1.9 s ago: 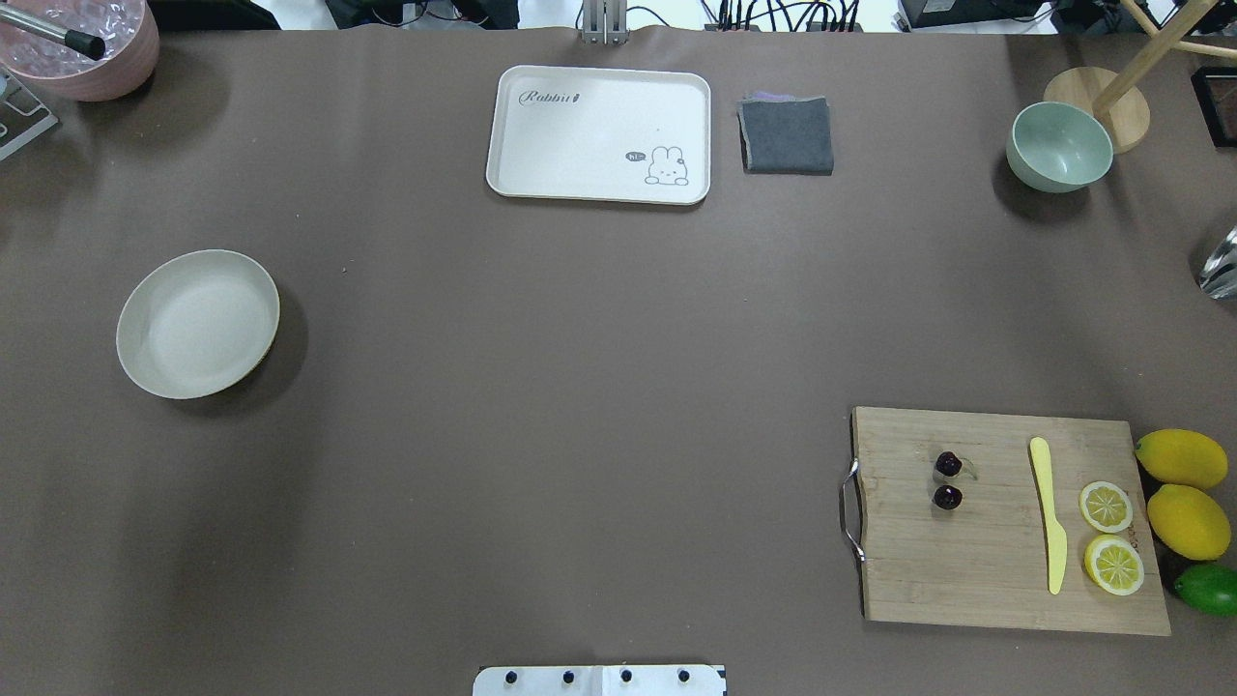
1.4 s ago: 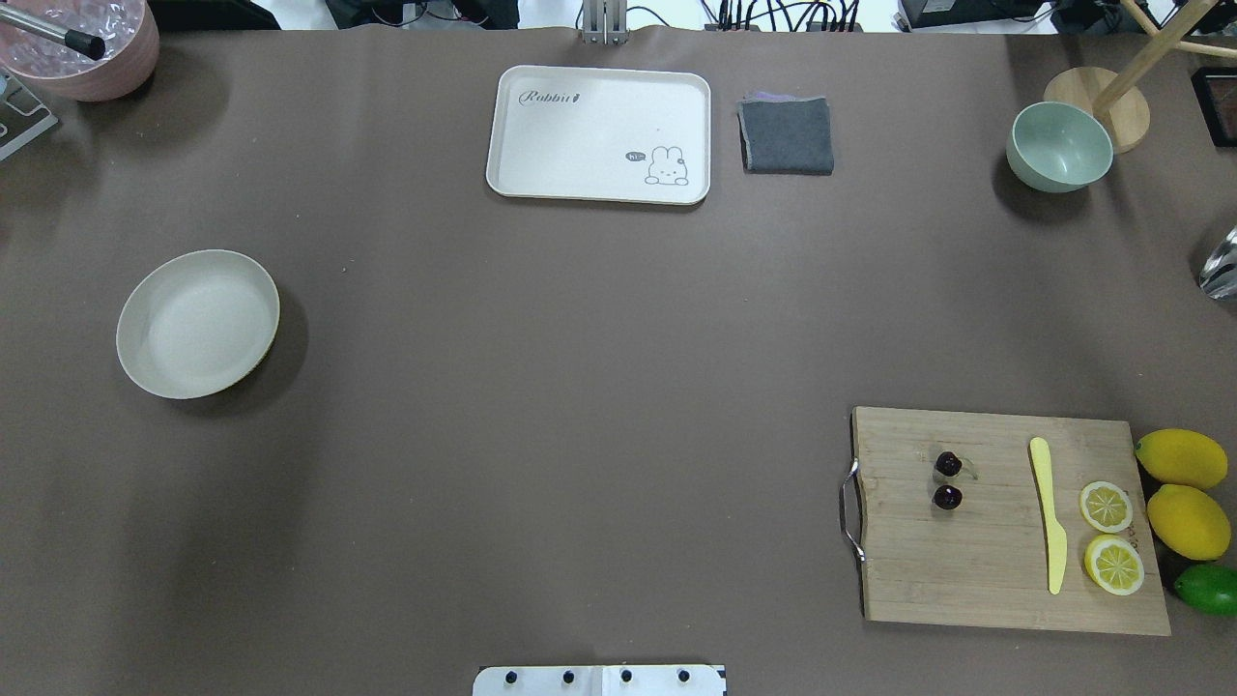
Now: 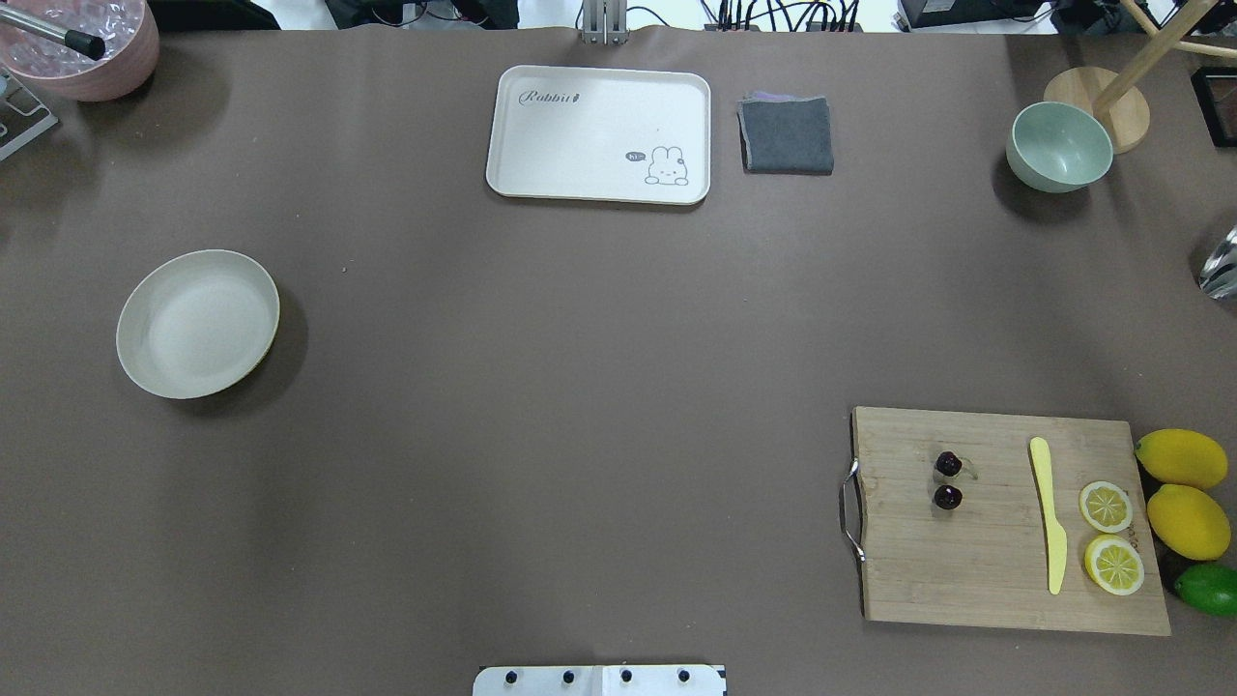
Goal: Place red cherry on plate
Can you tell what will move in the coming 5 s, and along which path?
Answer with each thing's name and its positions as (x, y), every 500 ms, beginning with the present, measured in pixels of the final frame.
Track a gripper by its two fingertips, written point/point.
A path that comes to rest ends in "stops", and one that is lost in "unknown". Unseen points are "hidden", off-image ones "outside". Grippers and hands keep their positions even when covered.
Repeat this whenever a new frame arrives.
round cream plate: (197, 323) (197, 323) (197, 323) (197, 323) (215, 328) (224, 319) (206, 266) (249, 186) (438, 238) (553, 320) (608, 371)
robot's left gripper: outside (3, 239)/(67, 242) (84, 295)/(142, 301) (125, 315)/(175, 319) (159, 320)/(173, 321) (157, 310)/(160, 310) (125, 260)/(127, 260) (165, 193)/(168, 192) (356, 245)/(360, 244) (485, 339)/(489, 338) (534, 391)/(537, 390)

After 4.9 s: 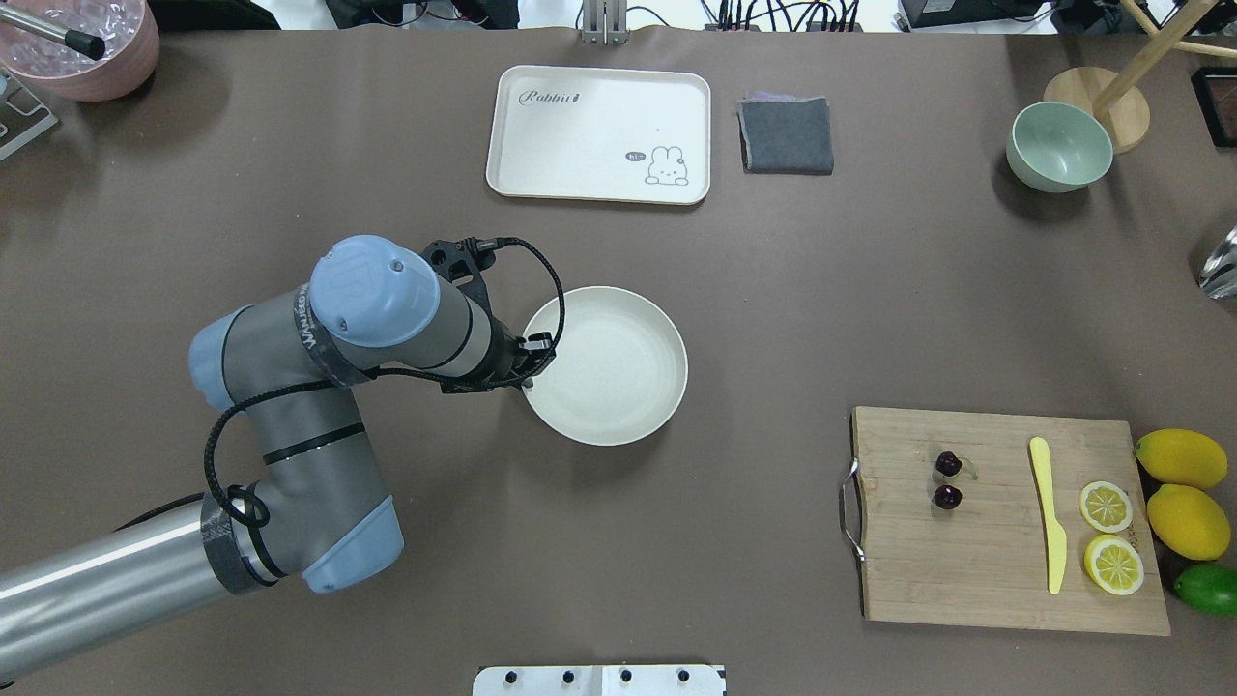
round cream plate: (605, 365) (615, 385) stops
robot's left gripper: (527, 381)/(530, 380) (540, 400)/(543, 399) (527, 403)/(555, 395) (442, 355)/(512, 337) (228, 261)/(299, 255) outside/(23, 221) outside outside outside outside outside
robot's right gripper: outside outside outside outside outside outside outside outside (1090, 241)/(1171, 234) (957, 352)/(1035, 341) (907, 429)/(982, 411)

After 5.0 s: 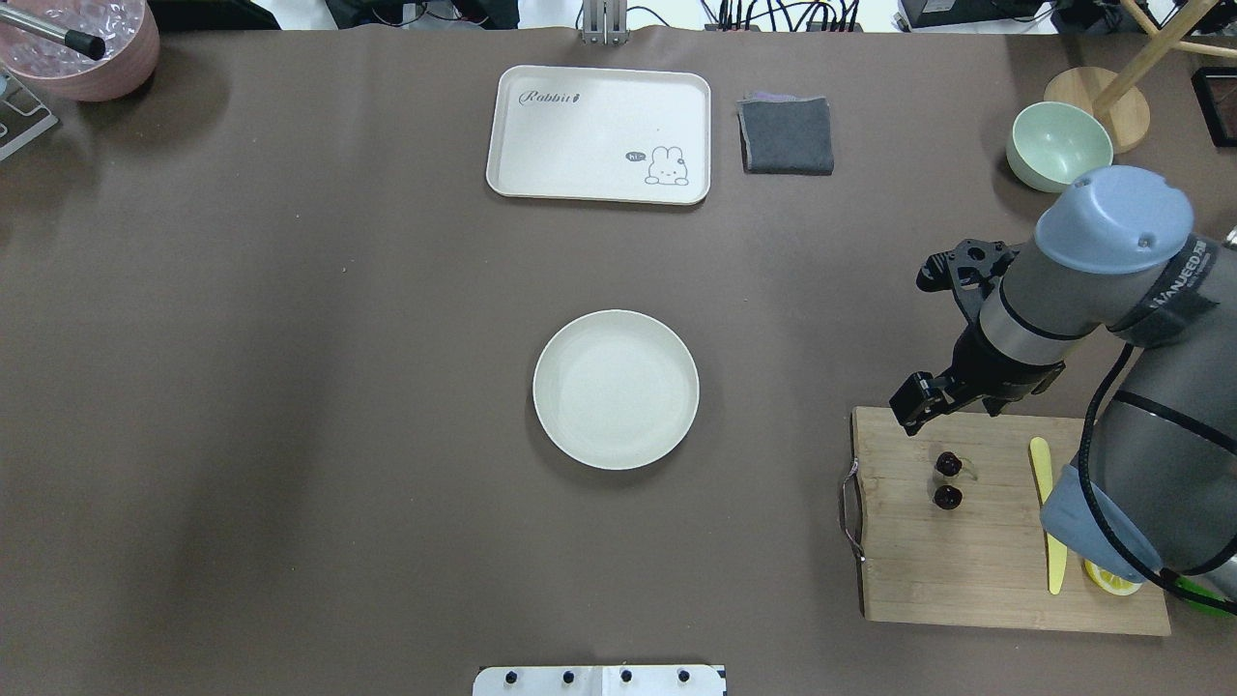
pair of dark red cherries: (949, 479) (949, 479) (949, 479) (945, 477) (942, 474) (871, 389) (786, 288) (685, 333) (643, 398) (632, 418) (630, 418)
robot's right gripper: (907, 429)/(982, 411) (908, 445)/(978, 435) (905, 458)/(975, 449) (915, 464)/(947, 459) (919, 448)/(933, 447) (879, 355)/(895, 356) (777, 255)/(791, 256) (669, 301)/(682, 302) (632, 377)/(643, 378) (622, 386)/(651, 389) (610, 366)/(685, 374)

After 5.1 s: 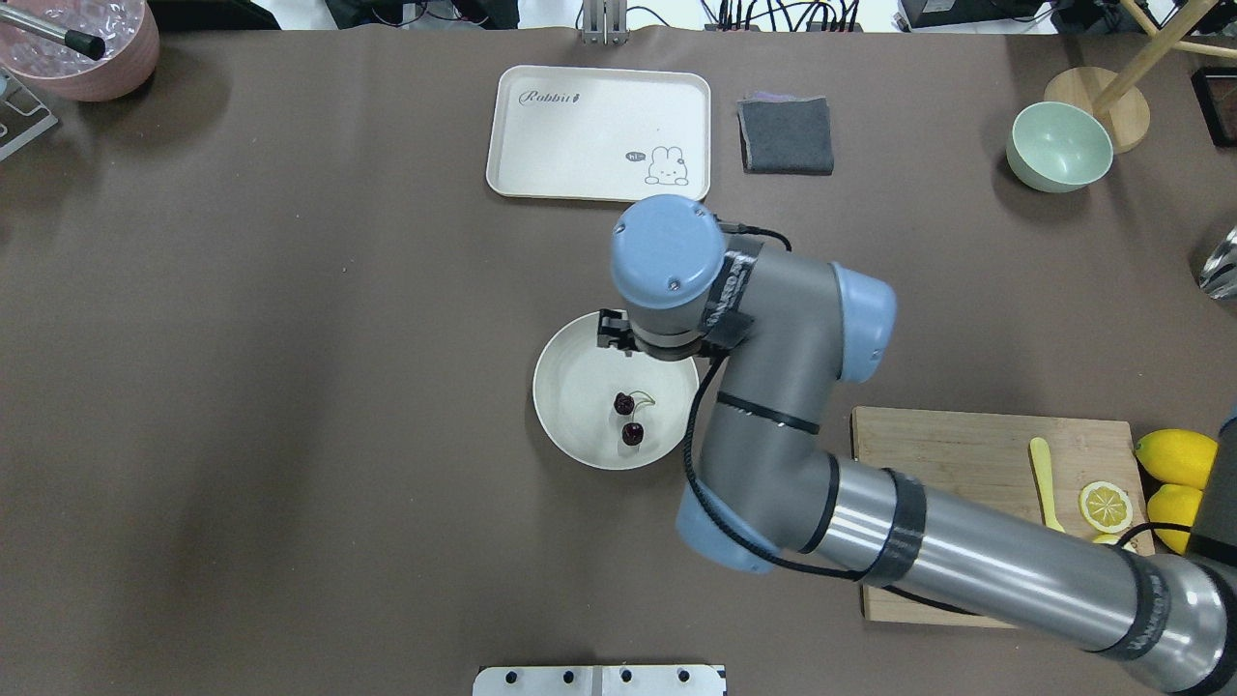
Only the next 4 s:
robot's right gripper: (633, 352)/(709, 359) (842, 272)/(922, 269) (1055, 224)/(1136, 215) (1235, 220)/outside outside outside outside outside outside

